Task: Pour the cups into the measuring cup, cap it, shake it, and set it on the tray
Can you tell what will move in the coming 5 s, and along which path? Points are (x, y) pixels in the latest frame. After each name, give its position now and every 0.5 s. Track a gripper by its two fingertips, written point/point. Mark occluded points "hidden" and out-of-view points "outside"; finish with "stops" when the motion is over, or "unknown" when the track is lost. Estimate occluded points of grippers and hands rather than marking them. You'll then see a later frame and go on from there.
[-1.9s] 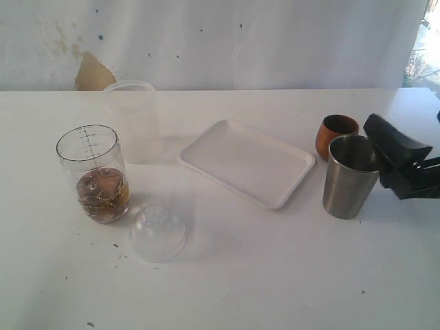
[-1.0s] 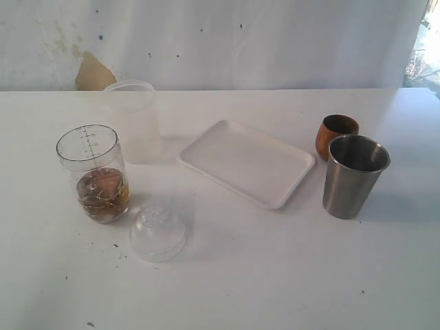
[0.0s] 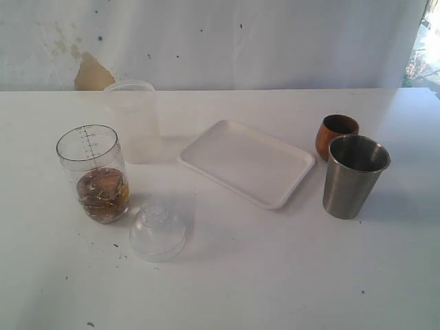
robot's left gripper: outside outside outside outside outside outside outside outside outside (135, 209)/(151, 216) (143, 201)/(174, 214)

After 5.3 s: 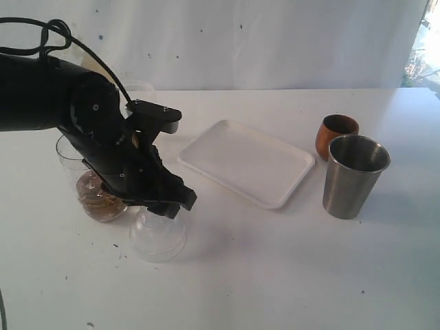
clear domed lid: (157, 232) (164, 234) (181, 216) (120, 157) (74, 115) (85, 133) (82, 130) stops
robot's left gripper: (143, 202)/(176, 217) (148, 214)/(172, 225) (167, 191)/(192, 208) (98, 96)/(130, 114) (53, 89)/(86, 100) (67, 113)/(96, 124) (61, 110)/(91, 122) (62, 108)/(92, 119) (61, 102)/(96, 115) (66, 77)/(95, 87) (74, 106)/(74, 106)

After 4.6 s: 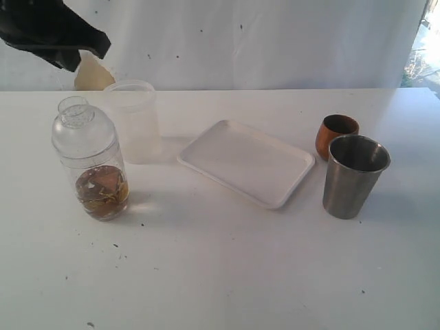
robot's left gripper: (67, 64)/(78, 68) (78, 107)/(78, 107) (84, 110)/(84, 110) (79, 109)/(80, 109) (74, 90)/(74, 90) (80, 112)/(80, 112) (57, 49)/(83, 61) (14, 59)/(91, 74) (18, 174)/(86, 188) (46, 183)/(108, 201) (60, 171)/(119, 183)

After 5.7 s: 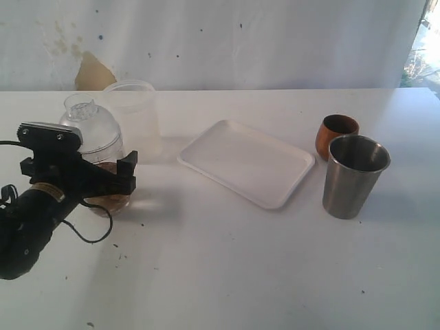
clear measuring cup: (98, 169) (103, 163) (103, 150) (108, 133) (111, 133) (108, 133) (96, 129) (61, 109) (25, 91) (25, 87) (38, 72)
clear domed lid: (89, 124) (94, 120) (92, 103) (99, 77) (107, 74) (102, 73) (87, 66) (50, 45) (27, 32) (56, 45) (84, 54)
robot's left gripper: (76, 150)/(134, 160) (82, 143)/(130, 151) (94, 139)/(141, 149) (97, 111)/(146, 124) (85, 98)/(136, 112) (76, 97)/(128, 107) (52, 89)/(107, 97) (52, 81)/(107, 90) outside/(43, 57) (38, 61)/(72, 98) (73, 48)/(91, 91)

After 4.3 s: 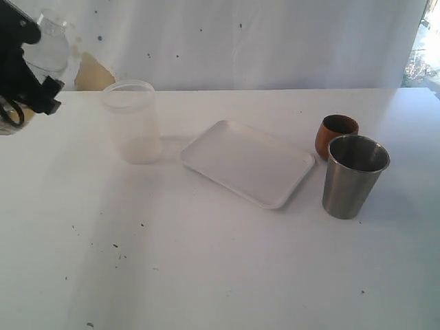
clear measuring cup: (19, 94) (32, 79) (45, 64) (42, 52) (38, 41) (35, 30) (33, 22) (33, 17) (33, 13) (34, 10) (38, 5)
clear domed lid: (43, 41) (71, 50) (99, 59) (100, 58) (98, 56) (95, 52) (92, 46) (90, 42) (89, 39) (89, 37) (90, 34)
robot's left gripper: (18, 52)/(61, 87) (53, 48)/(78, 89) (76, 36)/(85, 83) (80, 35)/(80, 81) (79, 25)/(76, 71) (76, 16)/(70, 62) (75, 11)/(67, 57) (72, 5)/(65, 50) (70, 0)/(64, 46) outside/(64, 44) outside/(65, 38)

